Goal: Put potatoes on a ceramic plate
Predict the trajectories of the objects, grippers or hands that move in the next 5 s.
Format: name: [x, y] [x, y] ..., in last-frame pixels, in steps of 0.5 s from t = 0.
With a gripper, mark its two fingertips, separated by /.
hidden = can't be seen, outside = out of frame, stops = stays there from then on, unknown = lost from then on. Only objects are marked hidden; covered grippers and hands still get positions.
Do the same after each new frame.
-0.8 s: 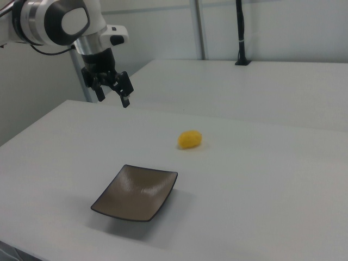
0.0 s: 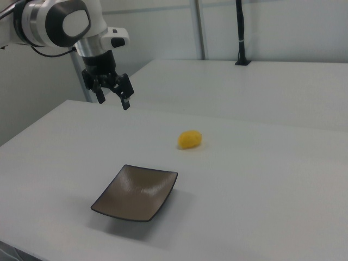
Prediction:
yellow potato: [190, 139] [190, 139] [190, 139] [190, 139] [190, 139] [190, 139] [190, 139] [190, 139] [191, 139] [193, 139] [193, 132]
gripper: [126, 107]/[104, 102] [129, 108]/[109, 101] [135, 107]/[120, 95] [154, 102]/[139, 91] [173, 112]/[159, 101] [188, 118]/[176, 106] [191, 134]/[181, 122] [194, 134]/[184, 122] [195, 139]/[184, 128] [196, 146]/[185, 136] [195, 144]/[188, 138]

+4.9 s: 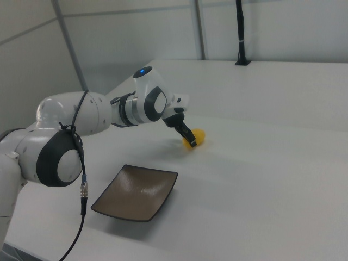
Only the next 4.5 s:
yellow potato: [194, 139] [191, 116] [168, 119] [138, 130] [126, 147] [129, 169] [131, 192] [134, 194] stops
gripper: [195, 146]/[188, 139] [195, 126]/[187, 119] [166, 107]/[157, 101] [136, 123]/[123, 119] [130, 159]/[114, 156] [136, 182]/[121, 178] [137, 190]/[118, 185] [138, 169]/[115, 163] [131, 117]/[108, 112] [116, 109]/[95, 103]

